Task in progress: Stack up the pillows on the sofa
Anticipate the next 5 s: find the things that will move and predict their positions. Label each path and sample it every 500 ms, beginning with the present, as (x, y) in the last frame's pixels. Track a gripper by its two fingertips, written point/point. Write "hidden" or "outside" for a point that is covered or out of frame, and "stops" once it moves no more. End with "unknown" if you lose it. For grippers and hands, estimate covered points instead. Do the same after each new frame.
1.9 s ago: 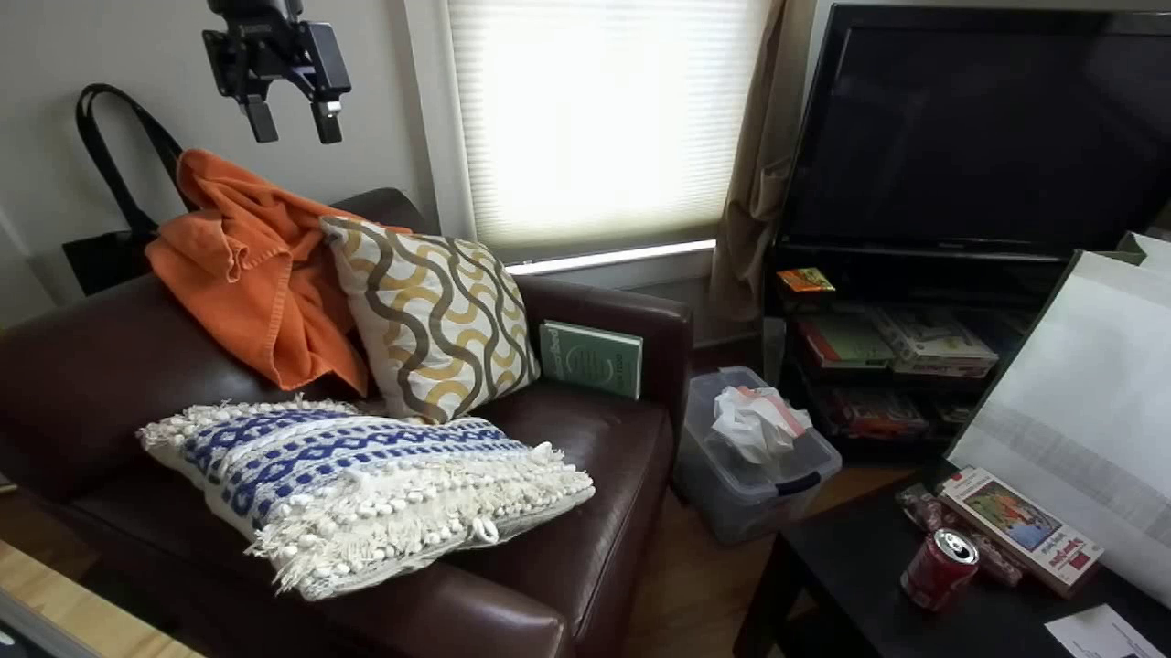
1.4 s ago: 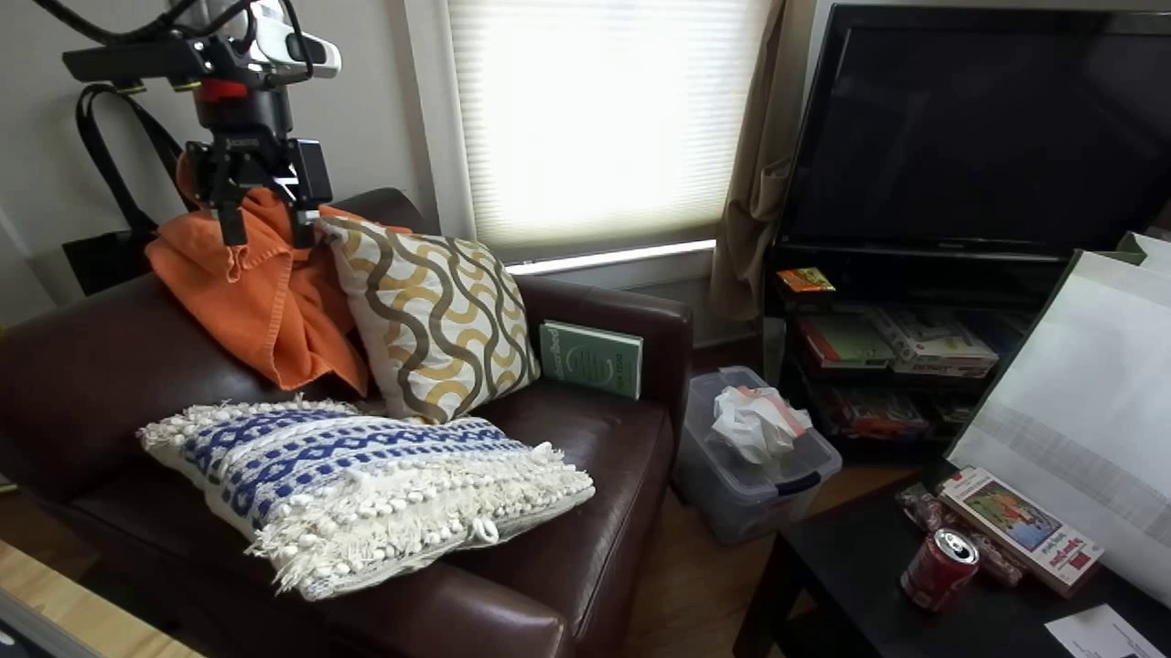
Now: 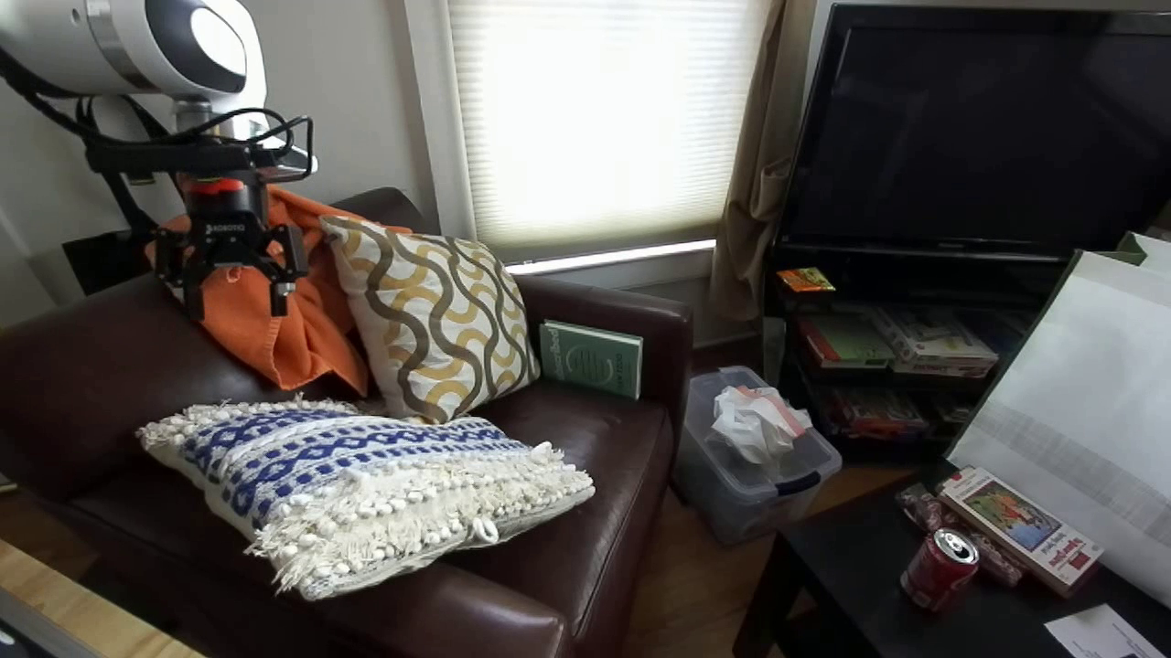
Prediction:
gripper: (281, 316)/(203, 321) (253, 353)/(168, 361) (253, 366)/(168, 378) (200, 401)/(110, 423) (231, 409)/(154, 445) (252, 422)/(181, 458) (254, 429)/(183, 462) (260, 440)/(212, 463) (252, 438)/(233, 447) (257, 413)/(243, 419) (254, 381)/(241, 386)

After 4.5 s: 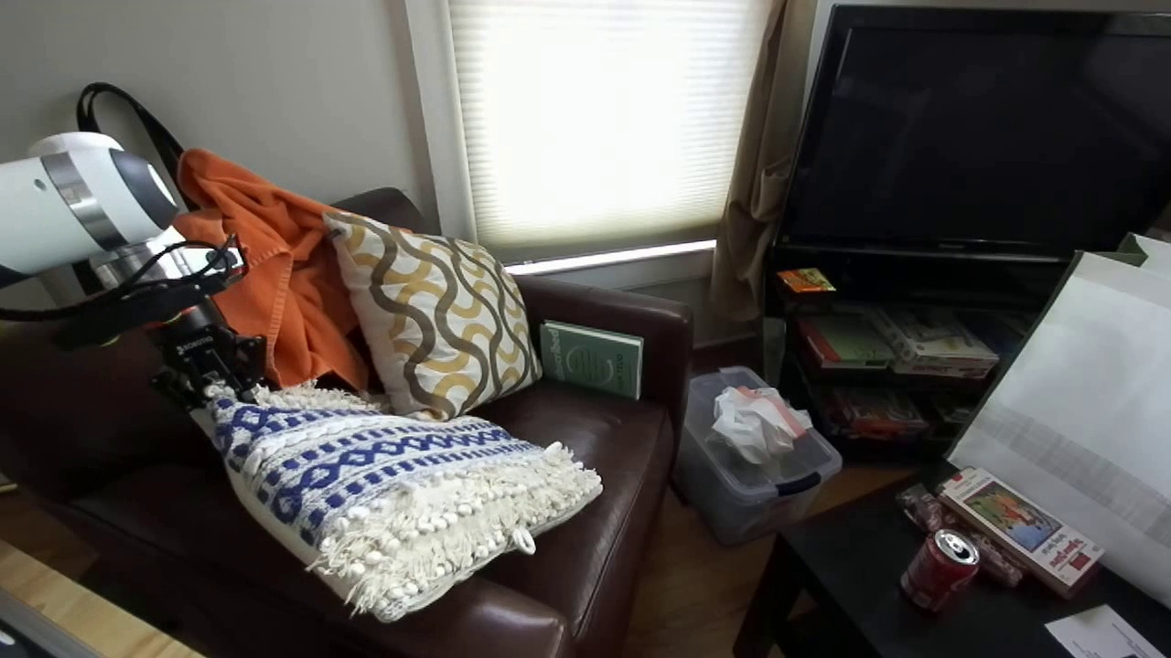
blue and white fringed pillow: (379, 488) (372, 483) (344, 462) (302, 403) (307, 373) (323, 383) stops
brown and yellow patterned pillow: (434, 318) (434, 321) (434, 326) (432, 336) stops
gripper: (257, 415)/(242, 421) (255, 382)/(242, 386) (254, 341)/(242, 346) (236, 213)/(226, 220) (248, 200)/(239, 207) outside/(214, 1) outside (323, 61)/(264, 89) (256, 205)/(181, 214) (242, 214)/(154, 218) (248, 227)/(144, 228)

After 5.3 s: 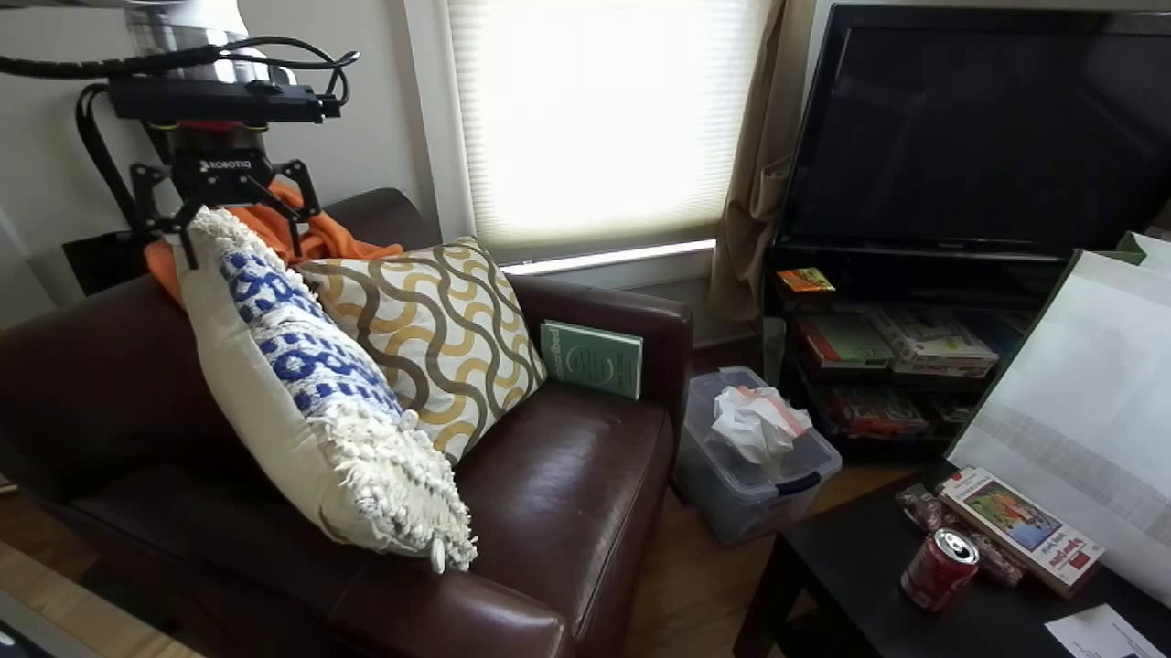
blue and white fringed pillow: (317, 389) (306, 404) (281, 422) (275, 423) (279, 425) (300, 430) (318, 435) (303, 431) (257, 403) (212, 346) (195, 306)
gripper: (294, 255)/(200, 266) (311, 283)/(230, 299) (267, 257)/(182, 270) (201, 241)/(97, 246) (254, 297)/(165, 310) (274, 324)/(193, 336) (298, 322)/(265, 328) (260, 321)/(249, 321) (205, 270)/(193, 271) (203, 179)/(189, 180) (181, 98)/(166, 97)

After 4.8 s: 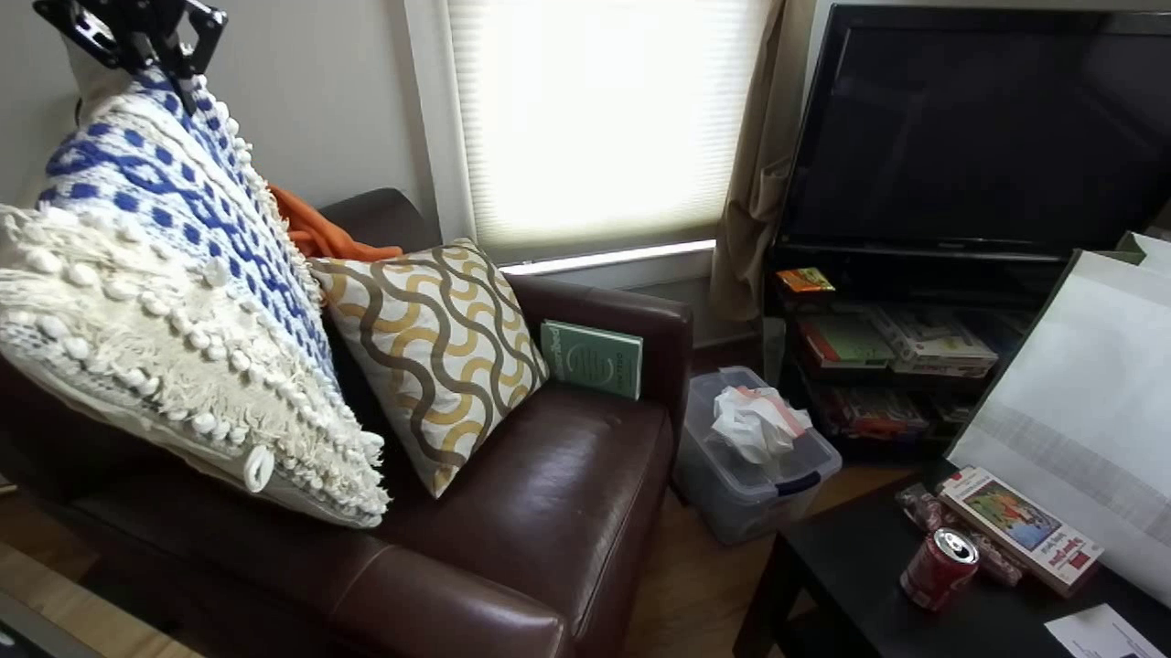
blue and white fringed pillow: (183, 307) (214, 304) (235, 236) (222, 211) (254, 240) (352, 296) (410, 298) (457, 292) (465, 347) (446, 347) (458, 355)
gripper: (191, 116)/(177, 116) (207, 117)/(194, 117) (207, 24)/(193, 22) outside outside (431, 50)/(420, 47) (493, 103)/(484, 99) (509, 131)/(502, 127) (512, 179)/(505, 175) (511, 213)/(506, 208) (510, 223)/(506, 218)

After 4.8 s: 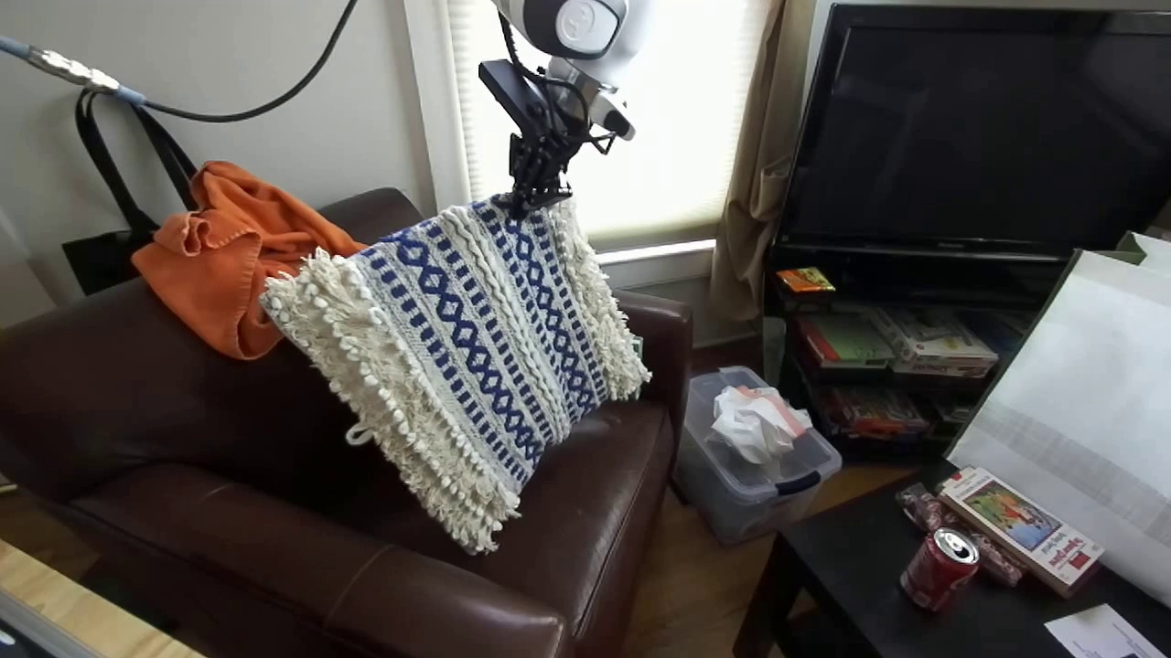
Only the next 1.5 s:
gripper: (518, 220)/(514, 215) (498, 221)/(495, 217) (499, 211)/(495, 208) (481, 219)/(474, 212)

